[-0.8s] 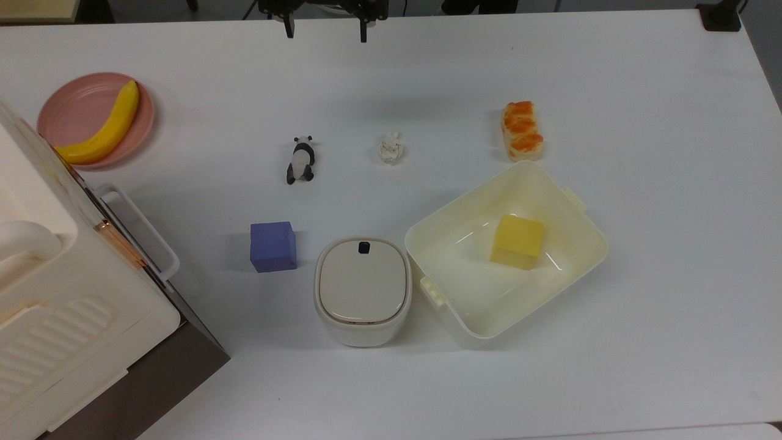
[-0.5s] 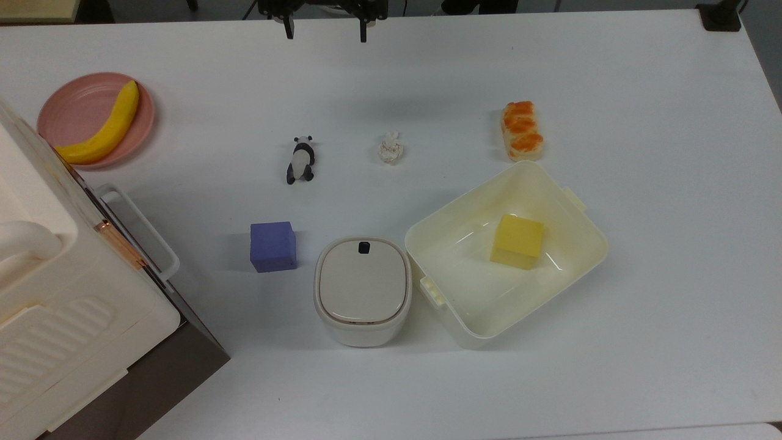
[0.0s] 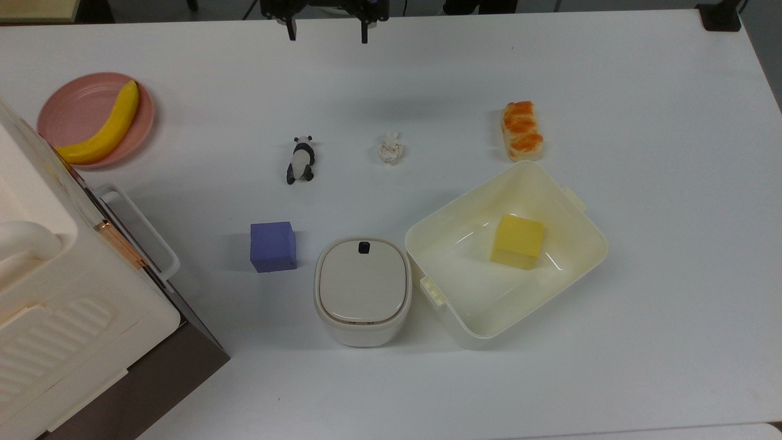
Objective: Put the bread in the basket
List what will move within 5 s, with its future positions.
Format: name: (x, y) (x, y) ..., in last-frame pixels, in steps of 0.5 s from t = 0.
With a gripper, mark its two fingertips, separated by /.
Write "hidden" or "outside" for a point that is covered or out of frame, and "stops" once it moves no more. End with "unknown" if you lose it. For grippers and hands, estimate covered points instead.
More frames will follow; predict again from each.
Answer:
orange-topped bread: (522, 131) (522, 131) (522, 131) (522, 131) (522, 131) (522, 131) (525, 130) (490, 133) (457, 175) (450, 190) (414, 178)
crumpled white paper: (390, 149) (390, 149) (390, 149) (390, 149) (390, 149) (390, 149) (390, 149) (390, 149) (390, 149) (390, 149) (376, 122)
gripper: (296, 37)/(361, 39) (323, 57)/(379, 57) (344, 77)/(397, 75) (432, 94)/(476, 86) (513, 109)/(555, 106) (512, 126)/(551, 124) (522, 132)/(533, 132) (493, 124)/(504, 125) (452, 169)/(459, 172) (447, 176)/(479, 195) (440, 155)/(490, 182)

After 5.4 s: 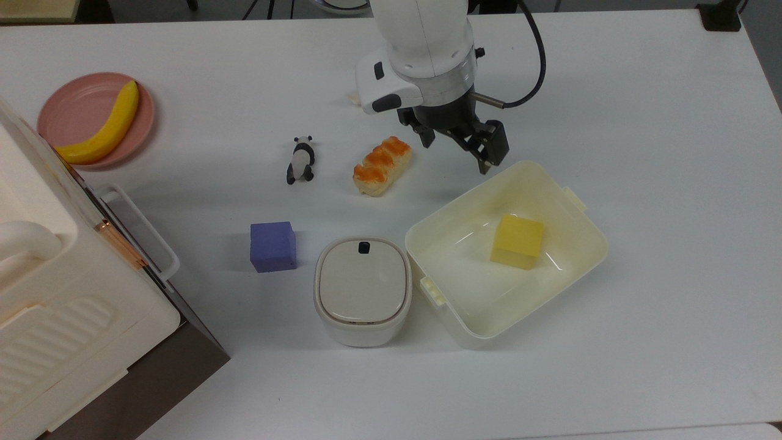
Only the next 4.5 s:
orange-topped bread: (382, 166) (382, 166) (382, 166) (383, 167) (395, 152) (442, 116) (449, 180) (454, 212) (446, 238) (444, 243)
gripper: (434, 146)/(487, 170) (398, 137)/(452, 154) (371, 152)/(422, 168) (363, 162)/(409, 177) (378, 162)/(398, 168) (439, 115)/(450, 118) (448, 180)/(455, 184) (458, 217)/(479, 232) (438, 189)/(486, 219) (386, 125)/(444, 140)

